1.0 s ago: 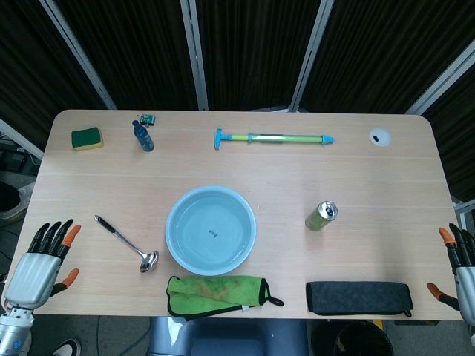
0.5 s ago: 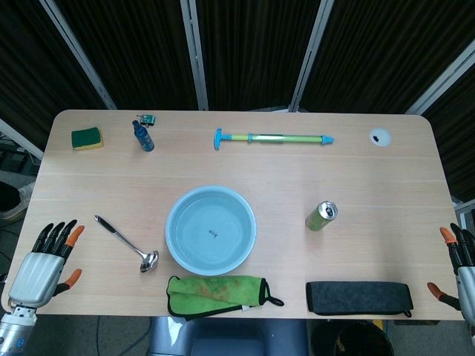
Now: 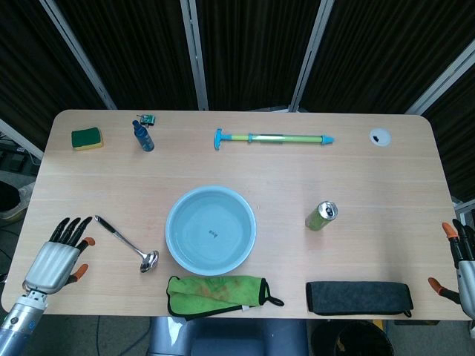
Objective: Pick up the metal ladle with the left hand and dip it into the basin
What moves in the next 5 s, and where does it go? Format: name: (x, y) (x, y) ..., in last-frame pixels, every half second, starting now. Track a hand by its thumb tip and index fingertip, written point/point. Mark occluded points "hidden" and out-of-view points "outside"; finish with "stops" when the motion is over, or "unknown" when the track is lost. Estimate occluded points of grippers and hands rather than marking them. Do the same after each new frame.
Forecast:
metal ladle with black handle: (128, 243) (128, 243) (128, 243) (128, 243) (128, 243) (128, 244) (127, 244) (127, 246) (127, 253) (131, 262) (146, 286)
left robot hand: (87, 265)/(94, 243) (97, 253)/(101, 238) (109, 248)/(114, 235) (118, 248)/(124, 236) (122, 247)/(127, 237) (124, 244)/(126, 237) (124, 244)/(126, 239) (124, 247)/(126, 242) (124, 253)/(125, 249) (126, 263)/(128, 257) (140, 285)/(142, 280)
right robot hand: (429, 279)/(443, 223) (433, 274)/(449, 218) (439, 271)/(457, 216) (443, 270)/(463, 215) (446, 270)/(466, 215) (447, 269)/(466, 214) (446, 270)/(466, 215) (445, 270)/(466, 215) (446, 271)/(467, 217) (447, 274)/(469, 218) (449, 277)/(472, 221)

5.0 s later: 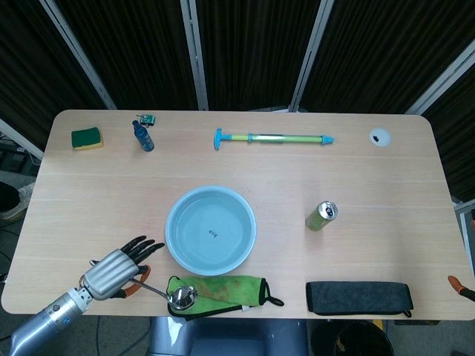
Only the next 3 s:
metal ladle with black handle: (146, 286) (159, 274) (174, 249) (169, 236) (171, 229) (171, 225) (166, 218)
left robot hand: (140, 285)/(142, 280) (152, 271)/(155, 267) (168, 246)/(171, 241) (163, 234)/(165, 229) (165, 227)/(168, 222) (165, 224)/(168, 220) (160, 217)/(163, 213)

